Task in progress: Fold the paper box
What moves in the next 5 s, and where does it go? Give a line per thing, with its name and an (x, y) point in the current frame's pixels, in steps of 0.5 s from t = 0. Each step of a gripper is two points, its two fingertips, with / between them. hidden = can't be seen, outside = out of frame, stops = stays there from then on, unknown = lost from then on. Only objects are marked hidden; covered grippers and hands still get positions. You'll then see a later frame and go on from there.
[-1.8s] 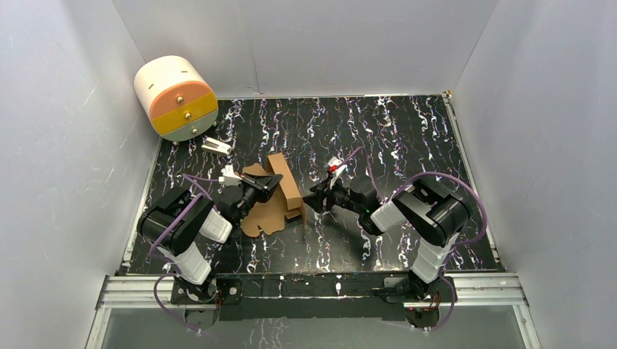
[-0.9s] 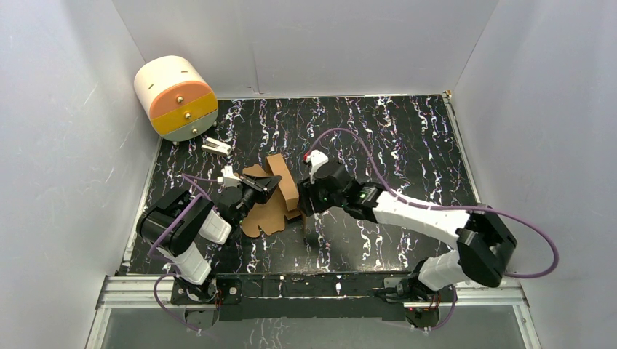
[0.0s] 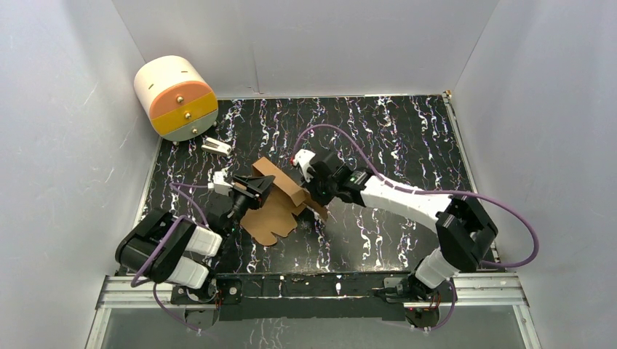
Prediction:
robot's right gripper: (313, 197)/(313, 197) (315, 187)/(315, 186) (314, 186)/(314, 186) (312, 185)/(313, 185) (310, 181)/(310, 181) (306, 179)/(308, 178) (303, 181)/(310, 178) (333, 175)/(339, 172) (319, 194)/(324, 190) (306, 202)/(311, 195) (303, 199)/(312, 189)

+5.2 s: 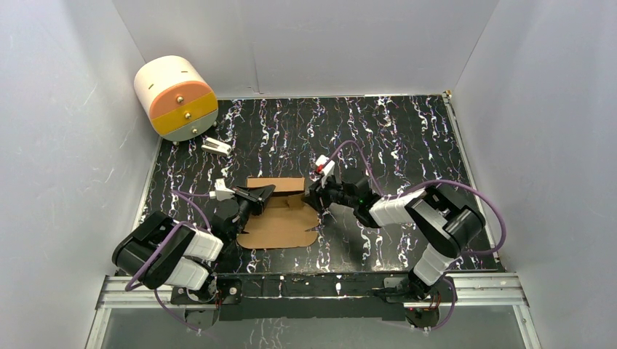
brown cardboard box: (278, 212) (280, 213) (286, 212) (300, 220) (300, 221) (300, 224) (306, 224) (308, 223) (310, 223) (315, 222) (317, 220)
robot's left gripper: (275, 187)/(275, 186) (277, 188)/(277, 188) (282, 192)/(282, 189) (281, 197)/(283, 189) (267, 184)/(281, 178) (286, 185)/(300, 181) (295, 186)/(304, 183) (299, 185)/(306, 181) (300, 186)/(308, 182) (289, 185)/(306, 181) (276, 187)/(295, 184)
robot's right gripper: (301, 198)/(309, 187) (299, 195)/(307, 185) (303, 188)/(308, 184) (304, 187)/(307, 184) (304, 188)/(306, 186) (303, 189)/(305, 187) (305, 187)/(307, 185) (310, 186)/(311, 184) (311, 185)/(314, 183) (310, 185)/(320, 178) (320, 183)/(344, 173)

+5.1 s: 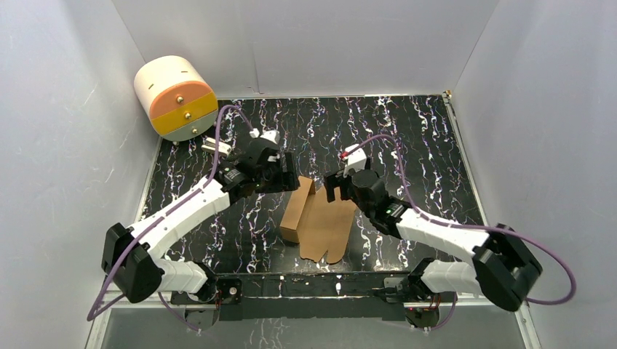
brown cardboard box: (317, 220) (317, 220) (315, 217) (310, 212) (303, 199) (305, 193) (293, 200) stops
robot's left gripper: (279, 185)/(299, 184) (287, 192)/(311, 197) (287, 192)/(304, 197) (279, 198)/(290, 198) (277, 206)/(285, 202) (283, 208)/(289, 201) (267, 210)/(278, 200) (249, 207)/(269, 195) (230, 176)/(255, 170) (216, 177)/(243, 172) (214, 176)/(240, 172)
robot's right gripper: (326, 181)/(351, 171) (344, 185)/(371, 178) (349, 191)/(377, 185) (348, 192)/(376, 184) (330, 178)/(357, 168) (312, 177)/(336, 163) (309, 180)/(331, 166) (292, 185)/(313, 168) (298, 190)/(313, 177) (307, 189)/(308, 187) (303, 180)/(303, 178)

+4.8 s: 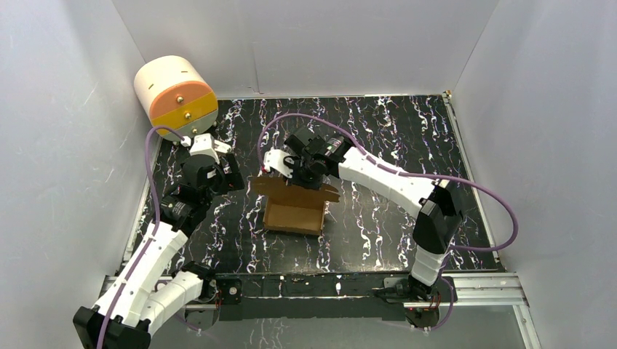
brown cardboard box: (294, 204) (293, 196) (292, 188) (292, 184) (292, 184) (294, 182) stops
robot's left gripper: (212, 177)/(239, 172) (217, 176)/(244, 174) (229, 176)/(254, 178) (240, 170)/(261, 173) (251, 168)/(260, 170) (261, 171)/(263, 171) (264, 166)/(267, 166) (260, 164)/(268, 162) (246, 162)/(265, 161) (249, 163)/(268, 169) (253, 166)/(268, 172)
robot's right gripper: (306, 188)/(306, 186) (299, 169)/(298, 160) (319, 171)/(323, 154) (328, 162)/(335, 147) (321, 164)/(323, 157) (322, 160)/(322, 160) (323, 161)/(323, 161) (320, 158)/(321, 158) (321, 158)/(335, 148) (325, 167)/(337, 151) (325, 169)/(333, 158)

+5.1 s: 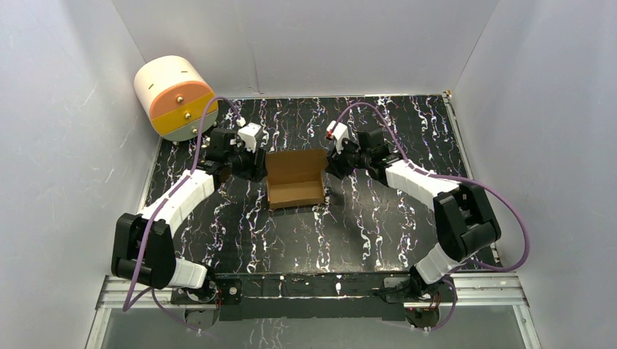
brown cardboard box: (295, 179) (294, 178) (294, 176) (302, 175) (304, 174) (300, 179) (300, 179) (300, 177) (301, 167) (301, 160) (296, 171)
robot's left gripper: (255, 167)/(267, 172) (260, 168)/(262, 169) (265, 170)/(266, 170) (274, 171)/(275, 171) (274, 169)/(276, 169) (260, 173)/(269, 171) (250, 172)/(263, 171) (262, 173)/(268, 173) (272, 172)/(275, 171) (250, 160)/(259, 160) (250, 153)/(263, 156)
robot's right gripper: (326, 169)/(333, 159) (326, 168)/(329, 165) (322, 171)/(323, 170) (328, 164)/(329, 164) (329, 164)/(331, 164) (324, 161)/(338, 157) (332, 161)/(344, 155) (330, 167)/(332, 166) stops

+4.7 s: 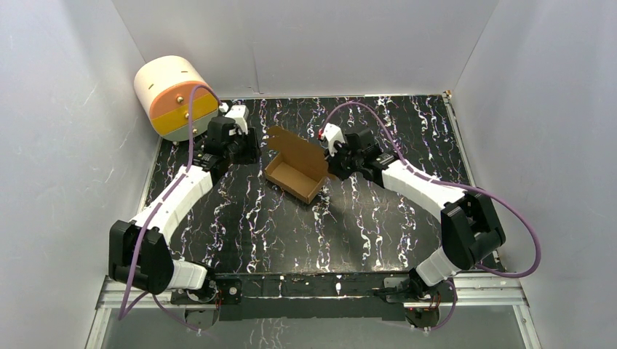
brown cardboard box: (299, 166) (293, 174) (291, 178) (292, 178) (294, 176) (295, 176) (295, 178) (294, 182) (294, 187) (296, 193) (297, 194)
robot's left gripper: (251, 152)/(261, 152) (247, 149)/(260, 152) (254, 156)/(266, 160) (260, 162)/(264, 163) (264, 164)/(265, 165) (268, 166)/(270, 165) (267, 168)/(270, 168) (268, 174)/(270, 173) (267, 186)/(269, 185) (259, 195)/(266, 192) (238, 183)/(256, 176)
robot's right gripper: (329, 170)/(330, 169) (327, 168)/(328, 167) (325, 172)/(325, 171) (326, 171)/(326, 170) (327, 163)/(327, 162) (327, 166)/(327, 166) (323, 167)/(325, 167) (321, 171)/(324, 171) (322, 185)/(325, 185) (321, 190)/(336, 189) (323, 178)/(345, 173)

